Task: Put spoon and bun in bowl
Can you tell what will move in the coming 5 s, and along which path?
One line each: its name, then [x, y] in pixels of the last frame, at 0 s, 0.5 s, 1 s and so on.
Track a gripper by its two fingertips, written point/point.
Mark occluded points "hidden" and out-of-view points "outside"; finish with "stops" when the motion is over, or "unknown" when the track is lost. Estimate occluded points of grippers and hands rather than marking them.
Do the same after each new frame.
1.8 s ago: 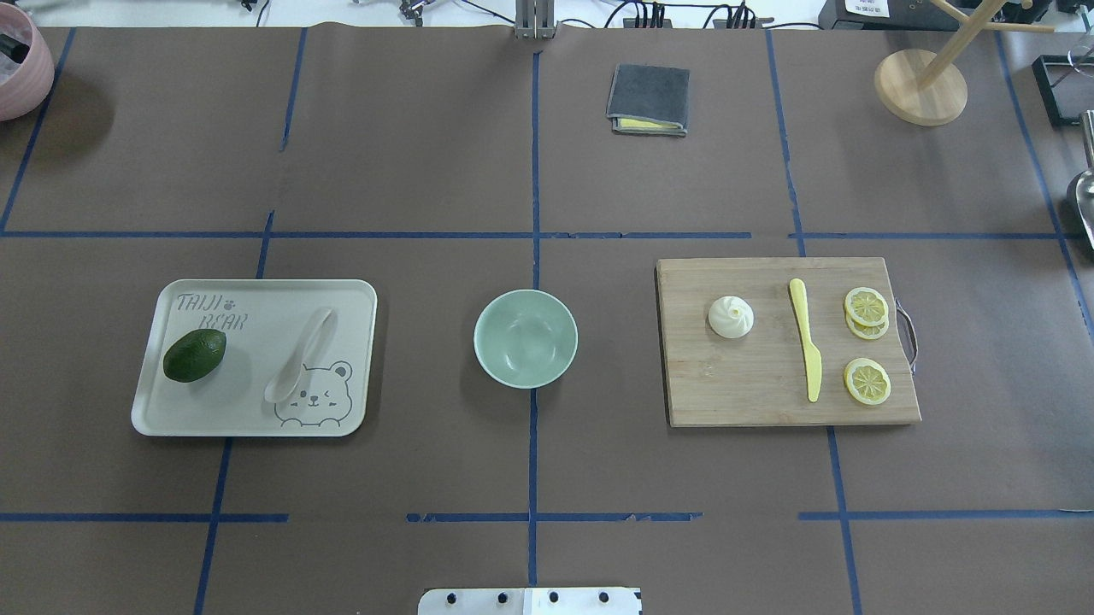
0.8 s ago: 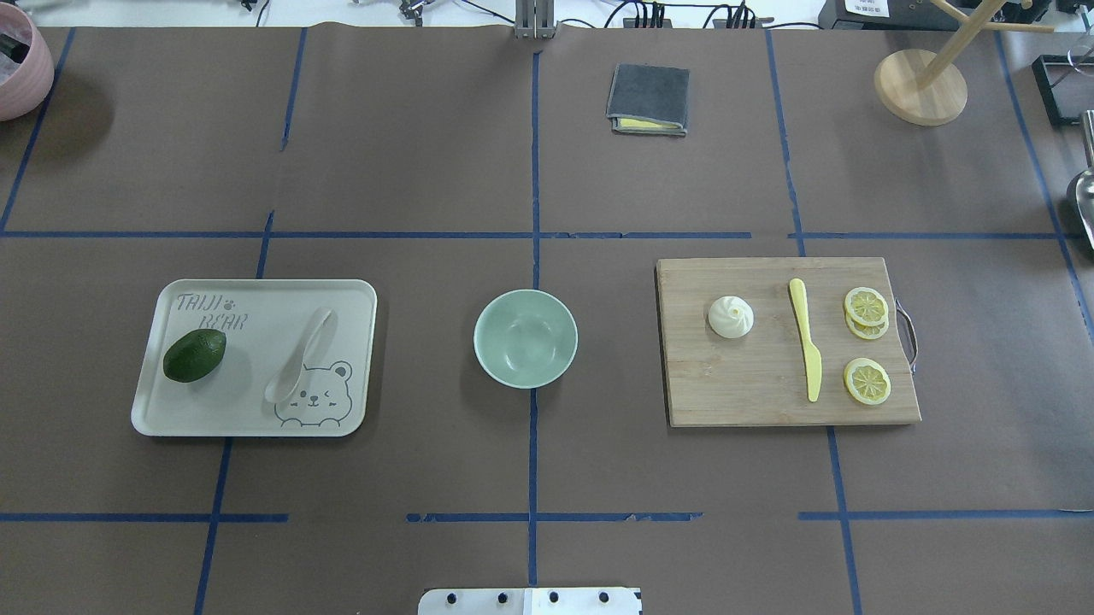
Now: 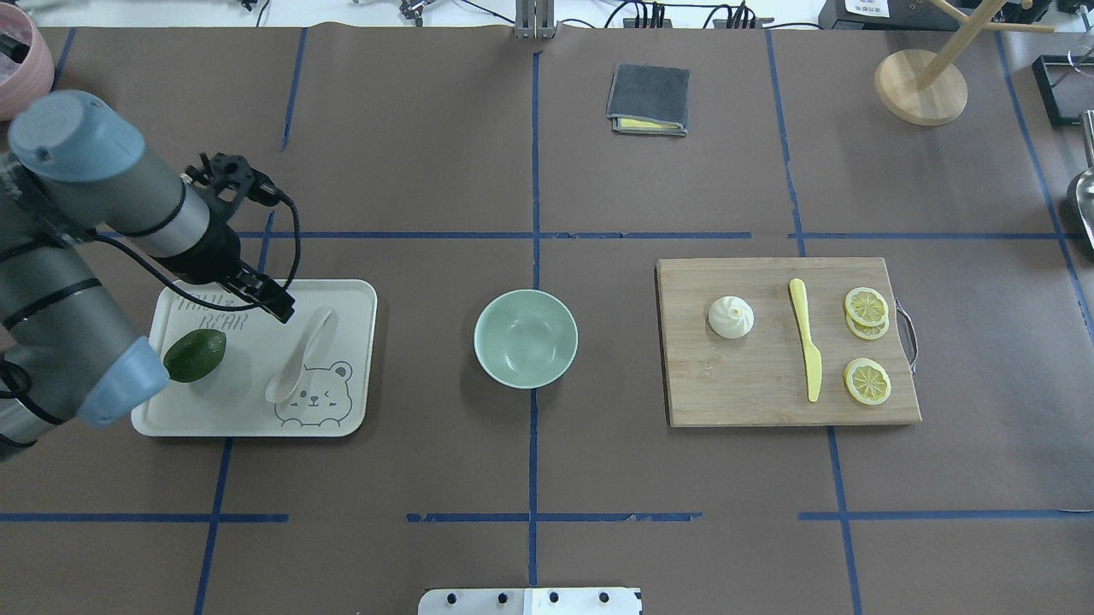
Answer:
white spoon: [296, 359] [296, 359] [296, 359] [291, 357] [336, 342] [421, 327] [489, 319] [508, 316] [516, 327] stops
robot's left gripper: [237, 286]/[287, 314] [279, 317]/[324, 342] [291, 328]/[322, 345] [300, 336]/[318, 346] [319, 329]/[328, 333] [438, 298]/[449, 299] [485, 285]/[496, 282] [488, 289]/[499, 284] [462, 300]/[504, 281] [394, 289]/[458, 273] [287, 255]/[350, 261]
robot's right gripper: outside outside outside outside outside outside outside outside outside [1011, 238]/[1074, 235] [833, 252]/[900, 253]

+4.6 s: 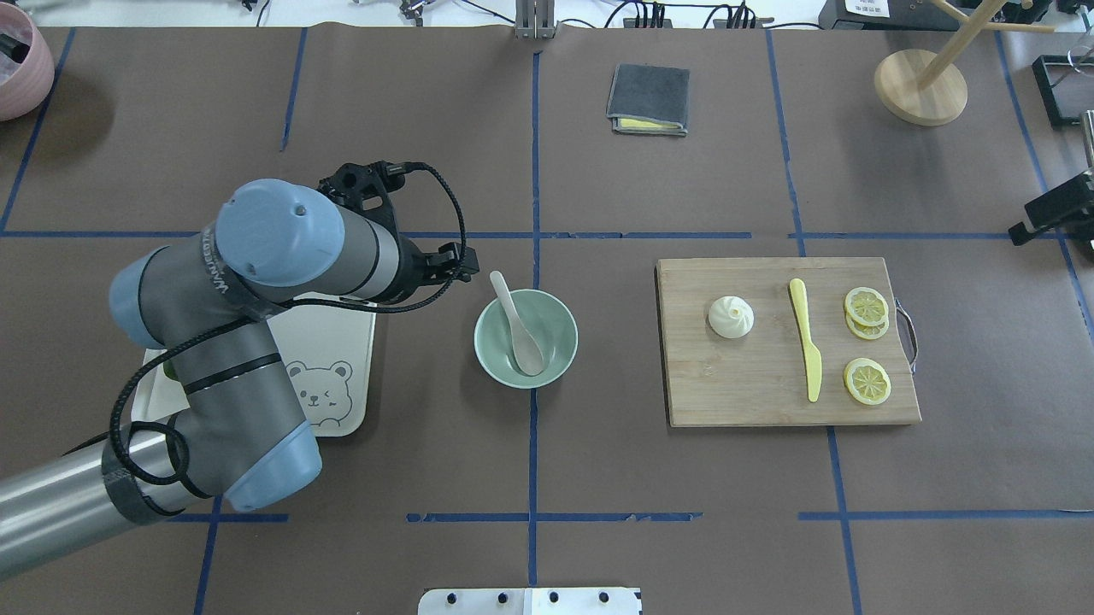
white bun: [730, 316] [730, 316] [730, 316] [730, 316] [730, 316] [729, 315] [724, 312] [698, 310] [614, 314] [544, 317] [532, 366]
robot's left gripper: [367, 280]/[431, 271] [262, 245]/[326, 253] [240, 234]/[304, 244] stops
robot's right gripper: [967, 234]/[1033, 232] [795, 262]/[861, 264] [721, 293]/[785, 297] [710, 316]/[773, 319] [700, 323]/[762, 325] [701, 317]/[760, 318] [712, 317]/[744, 318] [696, 300]/[715, 300] [614, 295]/[637, 300] [531, 307]/[561, 317] [508, 300]/[572, 323]

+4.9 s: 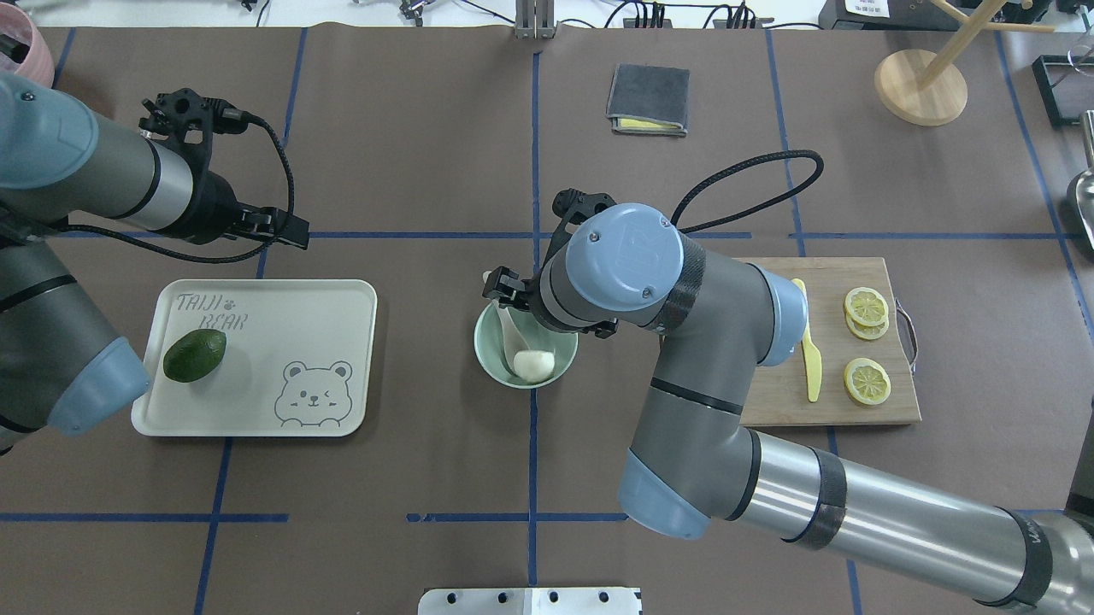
robot's left gripper: [238, 231]/[303, 241] [202, 239]/[266, 253] [83, 189]/[146, 216] outside outside outside outside outside outside outside outside
robot's right gripper: [511, 302]/[568, 322] [587, 291]/[651, 312] [814, 281]/[880, 284] [1024, 261]/[1091, 253] outside outside outside outside outside outside outside

